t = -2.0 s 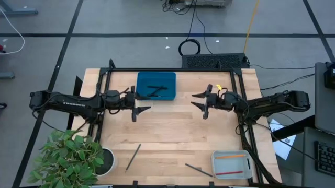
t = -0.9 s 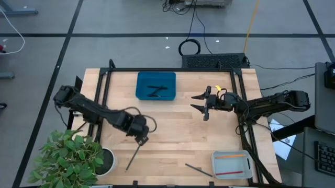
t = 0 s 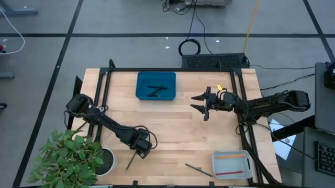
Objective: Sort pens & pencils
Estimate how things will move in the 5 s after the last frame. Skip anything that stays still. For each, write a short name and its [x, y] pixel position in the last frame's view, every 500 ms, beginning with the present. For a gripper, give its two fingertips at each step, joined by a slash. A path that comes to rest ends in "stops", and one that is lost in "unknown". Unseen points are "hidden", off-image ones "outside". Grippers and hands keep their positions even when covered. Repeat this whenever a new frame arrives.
dark green pencil: [133, 158] [132, 158] [131, 158] [130, 158] [130, 158] [130, 158] [130, 158] [130, 158] [130, 157] [136, 148] [142, 140]
robot's left gripper: [136, 144]/[141, 149] [139, 147]/[139, 148] [139, 147]/[141, 150] [138, 147]/[140, 149] [138, 148]/[140, 150] [138, 148]/[140, 150] [138, 147]/[140, 150] [138, 147]/[140, 149] [140, 148]/[140, 148] [143, 144]/[143, 144] [155, 127]/[155, 127]

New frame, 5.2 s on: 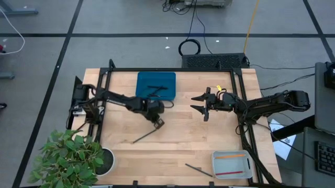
dark green pencil: [144, 136] [144, 136] [144, 136] [144, 136] [144, 136] [144, 137] [144, 137] [145, 137] [148, 135] [157, 126] [171, 111]
robot's left gripper: [158, 120]/[158, 120] [142, 129]/[142, 129] [134, 142]/[136, 145] [128, 140]/[131, 144] [131, 139]/[133, 144] [132, 139]/[133, 144] [133, 142]/[133, 142] [133, 142]/[133, 142] [137, 141]/[137, 141] [146, 131]/[146, 131] [163, 114]/[163, 114]

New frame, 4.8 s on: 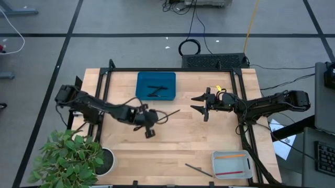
dark green pencil: [166, 117] [178, 102] [164, 93] [163, 96] [165, 100] [174, 104] [176, 106] [179, 107] [185, 107] [191, 107] [199, 116]
robot's left gripper: [156, 122]/[156, 122] [171, 108]/[171, 108] [162, 102]/[162, 102] [160, 106]/[160, 106] [163, 109]/[163, 109] [171, 112]/[171, 112] [172, 114]/[172, 114] [172, 114]/[172, 115] [156, 101]/[157, 107] [143, 99]/[144, 105] [143, 99]/[144, 105]
robot's right gripper: [190, 105]/[191, 99] [190, 105]/[191, 99] [190, 105]/[191, 99] [189, 108]/[190, 101] [177, 107]/[178, 100] [173, 110]/[173, 103] [173, 108]/[173, 104] [173, 106]/[173, 106] [184, 109]/[184, 108] [191, 108]/[192, 107] [192, 108]/[192, 107]

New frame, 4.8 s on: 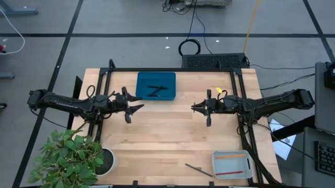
dark green pencil: [194, 108] [206, 128] [218, 146] [230, 159] [228, 166] [227, 163] stops
robot's left gripper: [143, 99]/[144, 105] [143, 98]/[144, 105] [143, 98]/[144, 105] [143, 99]/[144, 105] [143, 99]/[144, 105] [143, 99]/[144, 105] [143, 99]/[144, 105] [143, 99]/[144, 105] [143, 100]/[144, 106] [150, 107]/[149, 113] [153, 104]/[152, 111]
robot's right gripper: [192, 107]/[192, 107] [194, 123]/[193, 122] [220, 152]/[220, 151] [232, 164]/[232, 164] [233, 165]/[233, 164] [230, 169]/[230, 167] [209, 147]/[209, 147] [189, 107]/[189, 107] [188, 111]/[188, 107] stops

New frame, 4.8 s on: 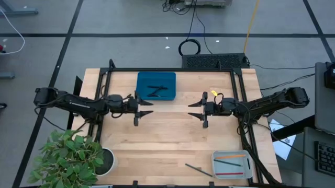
dark gray pencil: [199, 170] [199, 170] [199, 170] [199, 170] [199, 170] [199, 170] [199, 170] [199, 170] [199, 169] [198, 165] [194, 157]
robot's right gripper: [188, 113]/[188, 106] [188, 113]/[188, 106] [188, 113]/[188, 106] [191, 136]/[189, 129] [191, 155]/[189, 148] [195, 168]/[193, 162] [200, 181]/[198, 176] [203, 178]/[202, 177] [202, 175]/[202, 175] [199, 171]/[199, 170] [194, 158]/[194, 158]

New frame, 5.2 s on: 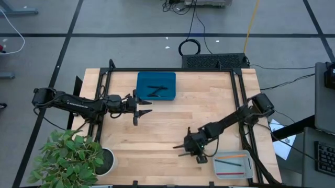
dark gray pencil: [192, 153] [190, 145] [191, 143] [191, 142] [191, 142] [191, 141] [190, 139] [190, 138] [187, 126] [183, 113] [180, 101]
robot's right gripper: [192, 153]/[192, 153] [190, 146]/[190, 146] [200, 142]/[200, 142] [206, 137]/[206, 136] [204, 137]/[203, 132] [204, 140]/[203, 135] [205, 139]/[203, 134] [204, 135]/[204, 135] [203, 134]/[203, 134] [188, 128]/[188, 128] [185, 106]/[185, 106]

